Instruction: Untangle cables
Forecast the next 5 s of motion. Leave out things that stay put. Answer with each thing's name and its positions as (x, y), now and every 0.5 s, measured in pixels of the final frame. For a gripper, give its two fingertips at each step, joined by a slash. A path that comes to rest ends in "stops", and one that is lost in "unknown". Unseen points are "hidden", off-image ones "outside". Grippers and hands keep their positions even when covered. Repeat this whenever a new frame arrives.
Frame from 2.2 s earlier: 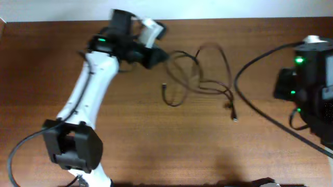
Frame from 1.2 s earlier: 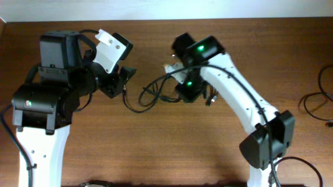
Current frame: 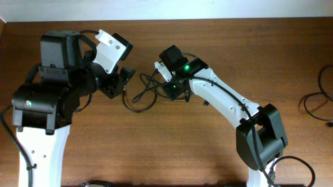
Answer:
short black cable: (161, 90) (161, 90) (161, 92) (154, 124) (164, 113) (179, 79) (172, 94) (192, 90) (190, 123) (211, 101) (223, 92)
long black cable: (172, 90) (170, 88) (173, 98) (169, 124) (180, 109) (196, 70) (191, 84) (212, 100) (223, 102) (239, 77) (248, 66)
robot's left gripper: (120, 61)/(134, 72) (120, 61)/(134, 72) (120, 62)/(134, 73) (164, 68)/(170, 85) (165, 77)/(168, 88) (167, 81)/(170, 92) (172, 70)/(174, 84) (187, 82)/(188, 91) (196, 101)/(197, 107) (197, 99)/(200, 112) (229, 78)/(241, 96)
robot's right gripper: (169, 91)/(173, 88) (165, 89)/(168, 87) (171, 106)/(171, 106) (190, 99)/(190, 99) (181, 110)/(181, 110) (203, 67)/(203, 67) (183, 51)/(183, 51) (229, 132)/(229, 132) (242, 38)/(242, 38) (272, 7)/(272, 7) (266, 19)/(266, 19)

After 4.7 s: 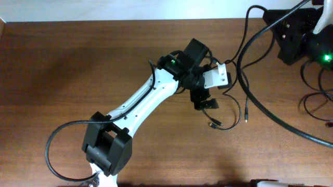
short black cable: (221, 91) (225, 94) (174, 82) (122, 70) (143, 76) (164, 82) (177, 85) stops
long black cable: (247, 65) (249, 66) (260, 67) (271, 68) (279, 67) (287, 66) (292, 65) stops
robot's left gripper: (214, 83)/(217, 108) (239, 87)/(240, 88) (178, 86)/(178, 86) (98, 70)/(98, 70) (147, 73)/(147, 73) (180, 91)/(180, 91) (171, 55)/(186, 70) (138, 61)/(160, 84) (136, 70)/(158, 92) stops
robot's right gripper: (265, 14)/(265, 14) (266, 20)/(266, 20) (305, 26)/(305, 26) outside outside outside (259, 46)/(285, 52) (244, 79)/(261, 96) (248, 92)/(261, 103) (273, 103)/(273, 104) (266, 99)/(266, 100)

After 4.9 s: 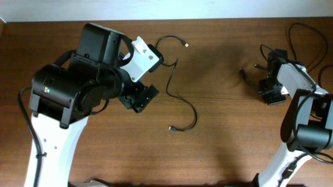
short black cable: (177, 85) (177, 85) (177, 85) (177, 85) (177, 85) (177, 85) (177, 85) (177, 85) (176, 86) (175, 86) (240, 79)
long black cable: (292, 63) (292, 63) (292, 63) (295, 64) (302, 67) (307, 69) (311, 74) (317, 83) (318, 86) stops
robot's left gripper: (136, 72)/(157, 94) (137, 73)/(158, 95) (137, 74)/(158, 95) (137, 75)/(158, 97) (137, 75)/(158, 96) (144, 73)/(163, 94) (146, 76)/(165, 97) (146, 76)/(165, 96) (144, 68)/(164, 90) (86, 53)/(114, 61) (87, 55)/(115, 63)
robot's right gripper: (266, 99)/(268, 103) (305, 97)/(305, 97) (255, 77)/(263, 98) (265, 95)/(266, 98) (316, 105)/(315, 113) (267, 61)/(273, 80) (274, 77)/(276, 85) outside (241, 69)/(258, 82) (161, 69)/(180, 66) (193, 75)/(193, 75)

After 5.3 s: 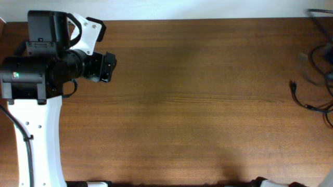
short black cable: (315, 72) (315, 113) (312, 94) (310, 86) stops
robot's left gripper: (88, 55)/(116, 63) (89, 58)/(117, 66) (91, 62)/(118, 70) (95, 66)/(118, 75) (46, 154)/(88, 167) (52, 156)/(90, 174) (50, 157)/(91, 175) (51, 157)/(91, 176) (51, 158)/(92, 177) (99, 121)/(131, 136) (110, 103)/(139, 119)
robot's right gripper: outside outside outside (271, 54)/(298, 55) outside/(301, 181) outside (264, 112)/(305, 108) (251, 111)/(279, 114) (236, 114)/(263, 111) stops

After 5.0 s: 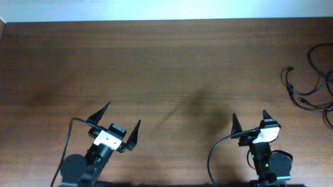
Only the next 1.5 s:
robot's left gripper: (110, 103)/(139, 119) (100, 112)/(128, 119) stops

